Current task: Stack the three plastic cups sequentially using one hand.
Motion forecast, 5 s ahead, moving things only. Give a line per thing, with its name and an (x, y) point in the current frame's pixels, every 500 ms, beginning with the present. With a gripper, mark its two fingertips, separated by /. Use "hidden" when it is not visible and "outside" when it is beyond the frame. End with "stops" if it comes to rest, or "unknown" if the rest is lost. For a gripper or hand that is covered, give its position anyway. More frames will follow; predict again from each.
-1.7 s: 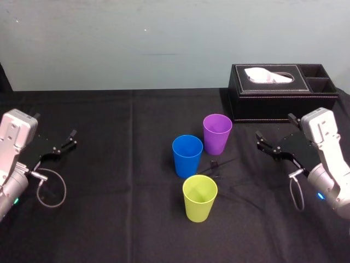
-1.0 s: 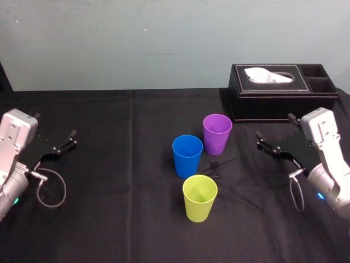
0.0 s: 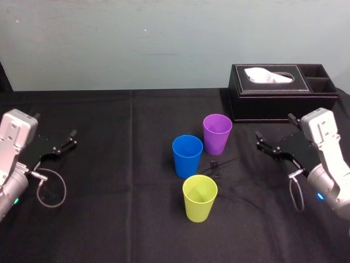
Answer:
robot's right gripper: (256, 131)/(286, 115) (259, 132)/(288, 115) (258, 145)/(285, 122) (246, 179)/(268, 150) (231, 203)/(250, 173) (219, 218)/(237, 186) (211, 216)/(230, 186) (205, 214)/(223, 185) (197, 209)/(216, 181) (192, 206)/(211, 179) (186, 207)/(205, 180)

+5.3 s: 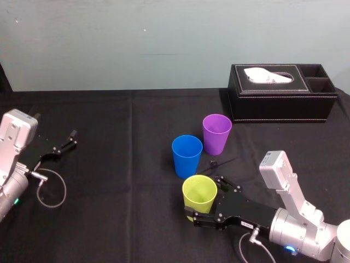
lime green plastic cup: (200, 198) (198, 198) (198, 199) (202, 192) (213, 174) (234, 135) (237, 113) (233, 112) (228, 110) (224, 110) (222, 110)
robot's right gripper: (183, 206)/(202, 180) (185, 203)/(201, 182) (186, 202)/(200, 183) (187, 200)/(202, 181) (201, 176)/(217, 157) (221, 136)/(239, 119) (224, 113)/(242, 98) (219, 108)/(237, 95) (215, 106)/(233, 93) (212, 109)/(229, 96) (210, 110)/(227, 98)

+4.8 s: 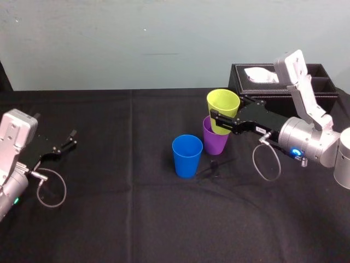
lime green plastic cup: (223, 111) (222, 108) (221, 111) (220, 116) (218, 125) (218, 129) stops
robot's right gripper: (210, 109)/(228, 97) (210, 106)/(227, 94) (208, 108)/(225, 97) (208, 109)/(225, 98) (206, 112)/(229, 96) (206, 114)/(229, 97) (211, 135)/(233, 116) (200, 165)/(221, 144) (193, 175)/(214, 155) (186, 173)/(207, 153) (178, 166)/(199, 146)

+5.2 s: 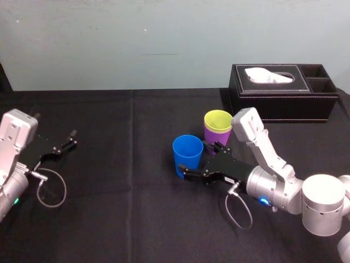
blue plastic cup: (187, 156) (187, 156) (187, 156) (187, 156) (188, 154) (188, 154) (192, 142) (199, 130) (210, 118) (221, 107) (225, 102)
robot's right gripper: (177, 164)/(199, 143) (176, 160)/(198, 140) (172, 159)/(195, 139) (171, 158)/(194, 138) (174, 156)/(191, 141) (174, 155)/(190, 141) (176, 147)/(193, 132) (184, 128)/(202, 112) (199, 109)/(217, 94) (210, 101)/(229, 88) (210, 102)/(228, 90)

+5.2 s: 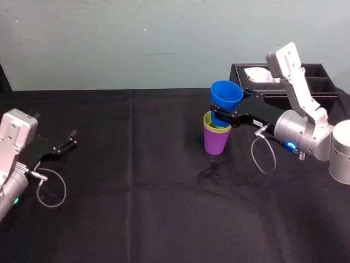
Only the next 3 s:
blue plastic cup: (225, 102) (224, 104) (221, 108) (221, 107) (218, 124) stops
robot's right gripper: (210, 102)/(229, 90) (210, 103)/(228, 91) (207, 108)/(225, 96) (207, 108)/(225, 95) (204, 110)/(229, 93) (207, 106)/(232, 89) (231, 106)/(258, 90)

